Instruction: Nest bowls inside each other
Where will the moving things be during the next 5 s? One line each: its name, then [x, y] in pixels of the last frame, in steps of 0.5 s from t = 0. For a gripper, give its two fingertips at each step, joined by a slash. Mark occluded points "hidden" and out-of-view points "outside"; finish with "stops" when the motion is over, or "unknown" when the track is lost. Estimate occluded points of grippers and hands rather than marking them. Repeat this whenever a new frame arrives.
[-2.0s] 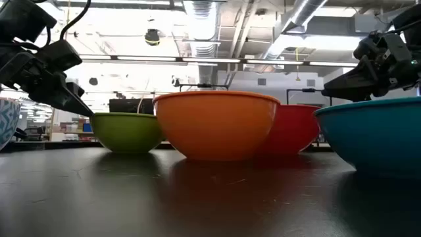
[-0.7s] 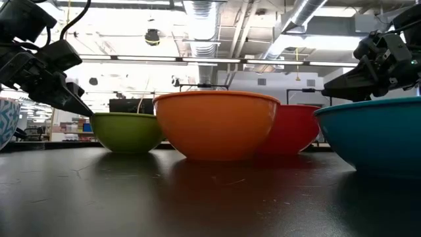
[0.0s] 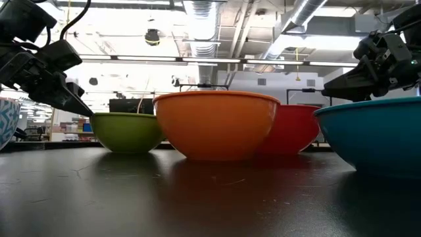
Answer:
orange bowl: [216, 125] [216, 125] [216, 125] [216, 125] [216, 125] [216, 125] [216, 125] [210, 101] [222, 32] [268, 46] [279, 94]
left gripper: [91, 117]/[94, 115] [92, 117]/[95, 115] [107, 84]/[111, 84] [117, 44]/[119, 42] [117, 54]/[119, 52] [116, 61]/[119, 59] stops
right gripper: [322, 94]/[323, 91] [320, 92]/[322, 89] [316, 59]/[318, 55] [291, 38]/[294, 29] [234, 47]/[237, 38] [218, 70]/[222, 67] [217, 120]/[219, 113] [204, 87]/[208, 81] outside [258, 38]/[261, 35] [268, 94]/[270, 90]

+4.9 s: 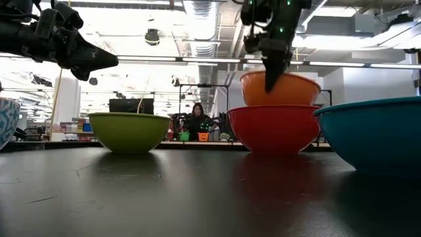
orange bowl: [280, 93] [278, 102] [276, 112] [277, 117] [277, 121] hidden hidden hidden hidden hidden hidden
olive green bowl: [130, 132] [130, 132] [130, 132] [130, 132] [130, 132] [130, 132] [130, 132] [130, 131] [139, 127] [151, 112] [193, 59]
right gripper: [268, 93]/[270, 89] [266, 102]/[269, 98] [265, 111]/[269, 107] [273, 113]/[278, 109] [276, 101]/[281, 100] [226, 62]/[232, 67] [173, 65]/[176, 69] [145, 122]/[137, 115] [147, 132]/[144, 124] [154, 126]/[154, 118] [190, 68]/[192, 62]

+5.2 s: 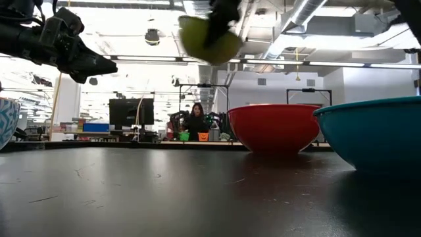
olive green bowl: [210, 40] [266, 47] [273, 82] [275, 105] [275, 114] [277, 114] [278, 115] [278, 118] [278, 121] hidden hidden
right gripper: [205, 47]/[207, 42] [259, 51]/[261, 46] [266, 86]/[268, 82] [270, 111]/[273, 107] [272, 118]/[275, 115] [270, 115]/[274, 111] [268, 89]/[272, 91] [269, 88]/[273, 90] [271, 95]/[274, 96] [277, 89]/[280, 89] [301, 67]/[305, 66]

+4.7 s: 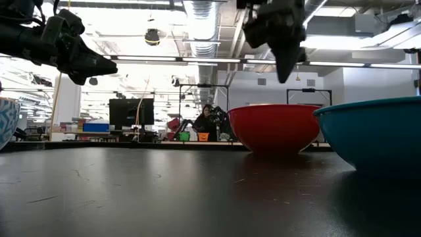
teal bowl: [382, 136] [382, 136] [382, 136] [382, 136] [321, 80] [274, 59] [270, 91] hidden hidden hidden hidden
left gripper: [116, 72]/[118, 70] [116, 72]/[118, 70] [116, 72]/[118, 70] [116, 72]/[118, 70] [116, 73]/[118, 71] [116, 75]/[118, 73] [115, 78]/[117, 76] stops
right gripper: [281, 83]/[284, 83] [315, 56]/[320, 55] [376, 113]/[357, 91] [361, 159]/[357, 147] [302, 82]/[303, 75] [259, 51]/[263, 47] [258, 92]/[261, 88] [272, 125]/[276, 122] [268, 135]/[273, 131] [258, 113]/[263, 113] [231, 84]/[235, 83]

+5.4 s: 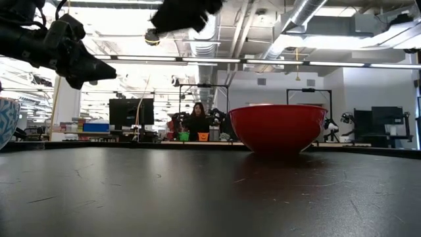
blue and white patterned bowl: [3, 124] [3, 124] [3, 124] [4, 123] [26, 78] [174, 56] [258, 76] hidden hidden hidden hidden
right gripper: [154, 34]/[151, 21] [49, 3]/[58, 0] [8, 79]/[10, 66] [0, 117]/[0, 105] [4, 67]/[5, 57] [175, 45]/[177, 39] [257, 71]/[259, 67] [272, 92]/[275, 89] [278, 111]/[281, 108] [283, 121]/[287, 119] [281, 99]/[287, 101]

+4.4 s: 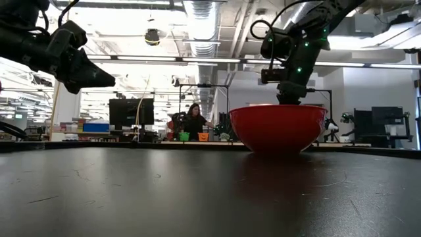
small lime green bowl: hidden hidden hidden hidden hidden hidden [387, 128] [266, 72] hidden hidden hidden
right gripper: [283, 126]/[287, 123] [281, 104]/[287, 105] [280, 82]/[287, 87] [326, 98]/[332, 101] [379, 127]/[381, 124] [420, 148]/[420, 140] [387, 125]/[387, 116] [251, 73]/[255, 69] [264, 116]/[269, 113] [267, 132]/[274, 131] [265, 118]/[275, 118]

